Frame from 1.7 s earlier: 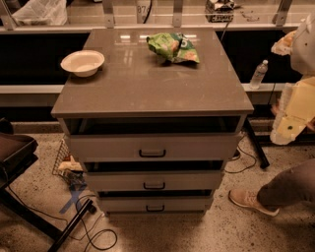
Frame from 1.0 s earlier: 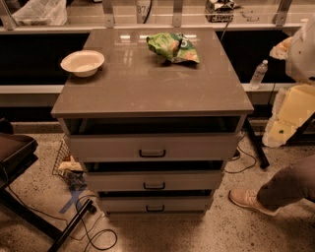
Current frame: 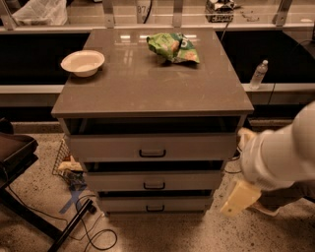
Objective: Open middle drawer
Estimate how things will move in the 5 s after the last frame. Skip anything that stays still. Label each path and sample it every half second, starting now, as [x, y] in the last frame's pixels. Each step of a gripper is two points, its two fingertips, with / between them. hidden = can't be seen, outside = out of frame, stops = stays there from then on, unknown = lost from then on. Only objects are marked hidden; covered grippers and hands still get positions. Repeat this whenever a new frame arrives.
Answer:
robot gripper: [240, 131]/[224, 212] [232, 138]/[212, 213] [229, 139]/[207, 213] [225, 146]/[203, 214] [225, 147]/[206, 209] [226, 146]/[210, 203] [225, 150]/[213, 207] [222, 157]/[215, 215] [217, 165]/[212, 222] [212, 173]/[210, 229] [204, 175]/[204, 228]

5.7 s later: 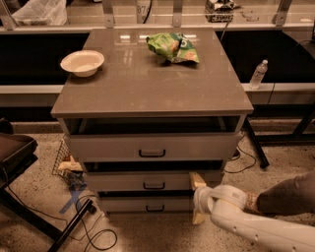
gray drawer with black handle: [154, 177] [154, 177] [154, 177] [154, 178] [154, 180] [153, 183] stops
robot gripper: [191, 173]/[194, 222] [188, 168]/[193, 216] [185, 168]/[189, 206] [184, 170]/[186, 197] [184, 173]/[186, 194] [185, 178]/[187, 198] [186, 180]/[188, 199] [186, 180]/[188, 199] [186, 180]/[188, 199] [186, 180]/[189, 207] [186, 181]/[190, 215]

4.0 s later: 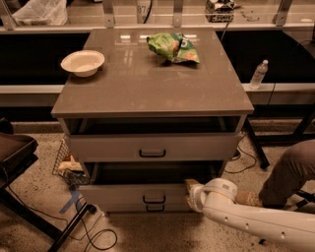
robot gripper: [186, 180]/[188, 199] [186, 180]/[189, 207] [186, 181]/[190, 215] [187, 178]/[193, 220] [190, 171]/[198, 221] [188, 172]/[196, 223] [189, 177]/[194, 216] [190, 183]/[193, 205] [195, 191]/[197, 206] stops

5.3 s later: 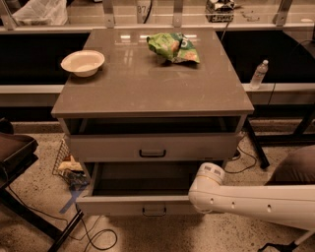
gray drawer with black handle: [153, 190] [153, 190] [153, 190] [153, 190] [153, 190] [153, 190] [153, 195] [154, 202] stops
robot gripper: [196, 192]/[198, 207] [196, 192]/[198, 207] [196, 191]/[199, 211] [196, 187]/[202, 220] [195, 181]/[206, 233] [197, 187]/[206, 226] [201, 201]/[208, 225] [205, 212]/[212, 232] [205, 212]/[215, 237] [205, 209]/[216, 240] [204, 202]/[217, 247]

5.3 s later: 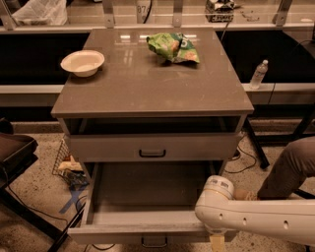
robot gripper: [203, 197]/[218, 250] [201, 195]/[218, 250] [197, 188]/[217, 248] [194, 188]/[206, 222] [198, 191]/[203, 207] [198, 193]/[200, 203] [193, 201]/[195, 208] [191, 205]/[193, 212] [194, 211]/[197, 218] [199, 217]/[201, 225] [200, 221]/[203, 229]

